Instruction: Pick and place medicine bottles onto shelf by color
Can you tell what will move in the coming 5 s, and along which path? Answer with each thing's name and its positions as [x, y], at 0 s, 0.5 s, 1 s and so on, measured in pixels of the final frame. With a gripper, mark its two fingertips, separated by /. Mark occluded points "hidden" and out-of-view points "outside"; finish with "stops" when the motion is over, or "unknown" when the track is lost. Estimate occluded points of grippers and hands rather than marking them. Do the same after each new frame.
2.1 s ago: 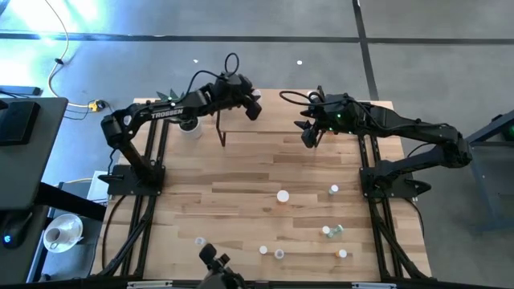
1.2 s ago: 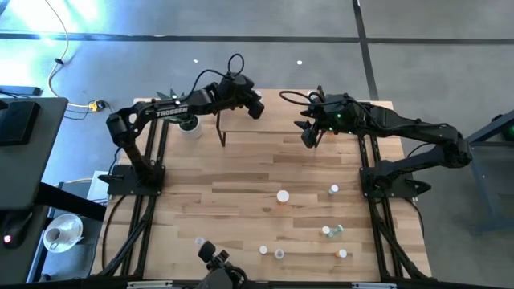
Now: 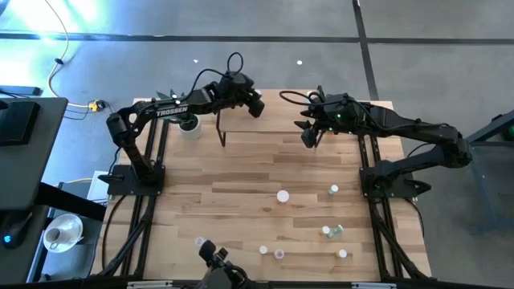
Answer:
robot's left gripper: [254, 90]/[260, 96] [249, 83]/[256, 89] [240, 90]/[246, 97] [247, 119]/[251, 126] [255, 138]/[258, 147] [254, 161]/[256, 169] [256, 165]/[258, 174] stops
robot's right gripper: [295, 122]/[300, 114] [296, 124]/[302, 116] [296, 137]/[300, 129] [300, 154]/[304, 145] [307, 180]/[311, 171] [315, 200]/[317, 191] [325, 218]/[325, 207] [327, 231]/[329, 220] [325, 234]/[327, 224] stops

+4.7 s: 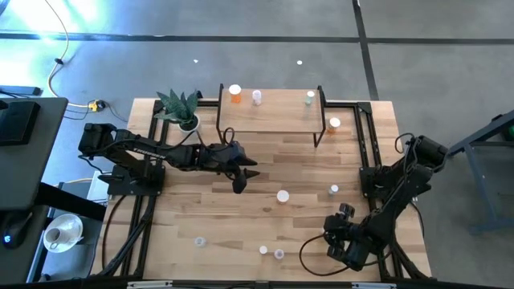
small orange bottle: hidden hidden hidden hidden hidden [311, 210] [300, 160] [297, 114] [294, 90] [289, 96] hidden
robot's left gripper: [257, 164]/[259, 173] [257, 164]/[259, 173] [257, 164]/[259, 173] [257, 164]/[259, 173] [255, 158]/[258, 166] [246, 145]/[248, 154] stops
robot's right gripper: [323, 234]/[326, 224] [323, 233]/[326, 223] [322, 232]/[326, 222] [324, 232]/[327, 223] [323, 231]/[325, 226] [308, 209]/[311, 204] [296, 158]/[299, 153] [296, 109]/[300, 104] [293, 90]/[297, 87] [284, 101]/[287, 97] [284, 101]/[287, 97]

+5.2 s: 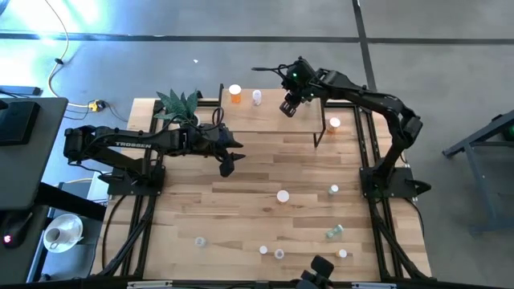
robot's left gripper: [243, 147]/[245, 155] [243, 147]/[245, 155] [243, 147]/[245, 155] [243, 147]/[245, 155] [242, 147]/[245, 156] [241, 147]/[244, 156] [240, 142]/[244, 153] [250, 161]/[252, 174] [265, 183]/[264, 197] [270, 192]/[270, 206] [277, 196]/[277, 209]
robot's right gripper: [285, 100]/[288, 96] [286, 102]/[288, 98] [286, 102]/[289, 98] [285, 102]/[291, 95] [287, 99]/[292, 92] [287, 114]/[291, 106] [286, 129]/[289, 120] [293, 132]/[297, 122] [297, 147]/[301, 138] stops

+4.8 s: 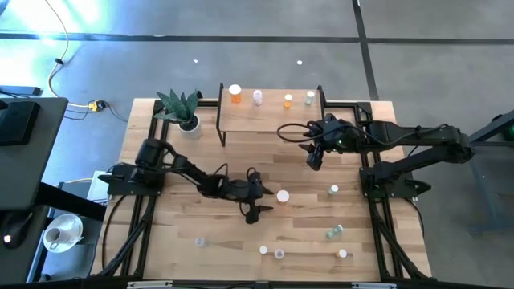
large orange bottle: [283, 197] [284, 198] [284, 199] [284, 199] [285, 196] [282, 187] [274, 170] [262, 144] [241, 114] [234, 107] [235, 107]
robot's left gripper: [273, 195]/[273, 208] [280, 195]/[281, 208] [285, 193]/[286, 206] [284, 193]/[285, 205] [285, 194]/[286, 203] [283, 185]/[285, 194] [274, 166]/[277, 175] [260, 138]/[265, 147] [237, 109]/[245, 115] [230, 105]/[238, 109] [231, 105]/[239, 109]

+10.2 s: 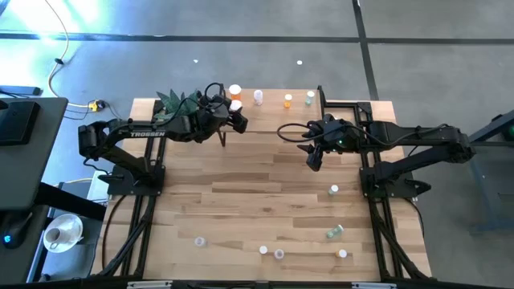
robot's left gripper: [229, 100]/[241, 107] [228, 101]/[240, 108] [231, 105]/[240, 115] [236, 137]/[241, 149] [236, 156]/[240, 169] stops
robot's right gripper: [298, 146]/[302, 137] [298, 146]/[302, 137] [297, 155]/[299, 146] [302, 170]/[305, 160] [316, 175]/[322, 167] [327, 181]/[334, 173] [330, 189]/[338, 184] [331, 188]/[338, 183] [330, 187]/[338, 183] [329, 190]/[336, 186] [328, 192]/[332, 190]

